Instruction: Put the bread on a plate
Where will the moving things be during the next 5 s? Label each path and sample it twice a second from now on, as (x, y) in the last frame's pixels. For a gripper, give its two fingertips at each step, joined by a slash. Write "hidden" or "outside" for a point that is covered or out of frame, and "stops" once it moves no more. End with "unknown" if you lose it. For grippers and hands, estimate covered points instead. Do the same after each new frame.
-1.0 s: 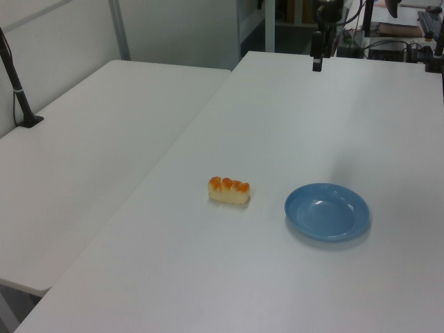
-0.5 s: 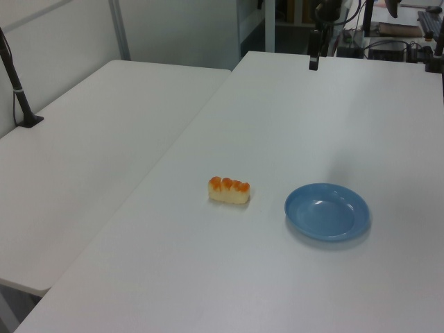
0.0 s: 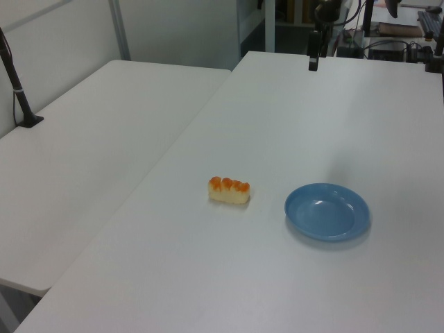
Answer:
bread roll: (229, 190) (229, 190) (229, 190) (229, 190) (229, 190) (228, 190) (232, 184) (287, 163) (327, 185) (338, 211) (339, 213)
gripper: (323, 57)/(314, 70) (307, 69)/(298, 83) (279, 103)/(268, 117) (259, 136)/(247, 151) (245, 169)/(234, 186) (241, 185)/(228, 203) (235, 181)/(228, 190) (299, 158)/(294, 167) (337, 182)/(333, 194) (341, 182)/(332, 204) (325, 162)/(316, 183)

